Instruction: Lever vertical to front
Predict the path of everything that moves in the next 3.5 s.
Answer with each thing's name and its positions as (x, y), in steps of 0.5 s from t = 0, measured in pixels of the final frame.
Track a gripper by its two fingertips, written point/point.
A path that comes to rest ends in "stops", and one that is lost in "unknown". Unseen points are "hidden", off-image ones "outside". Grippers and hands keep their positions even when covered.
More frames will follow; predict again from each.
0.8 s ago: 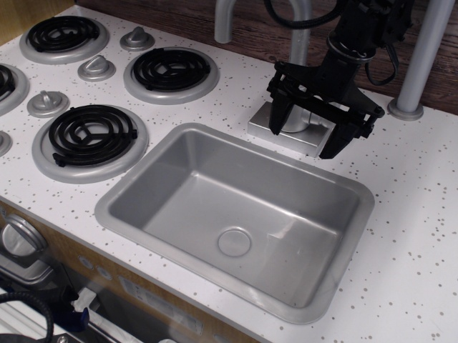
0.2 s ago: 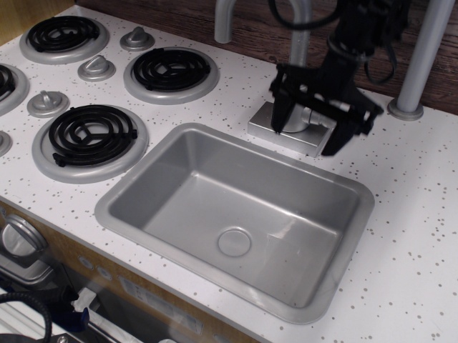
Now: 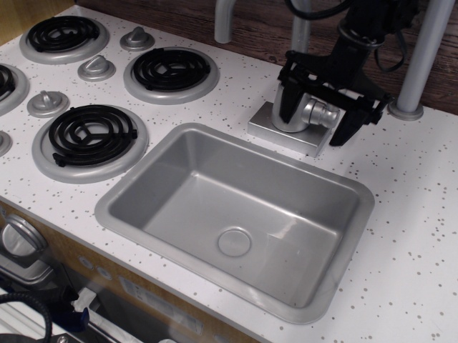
silver faucet lever: (333, 97) (333, 97) (333, 97) (333, 97) (333, 98) (331, 100) (326, 112) (322, 124)
black robot gripper: (285, 122)/(334, 145) (301, 108)/(349, 132) (312, 93)/(358, 118) (317, 79)/(360, 105) (321, 79)/(353, 99) (322, 85)/(344, 97) (313, 108)/(335, 119) (305, 133)/(327, 143)

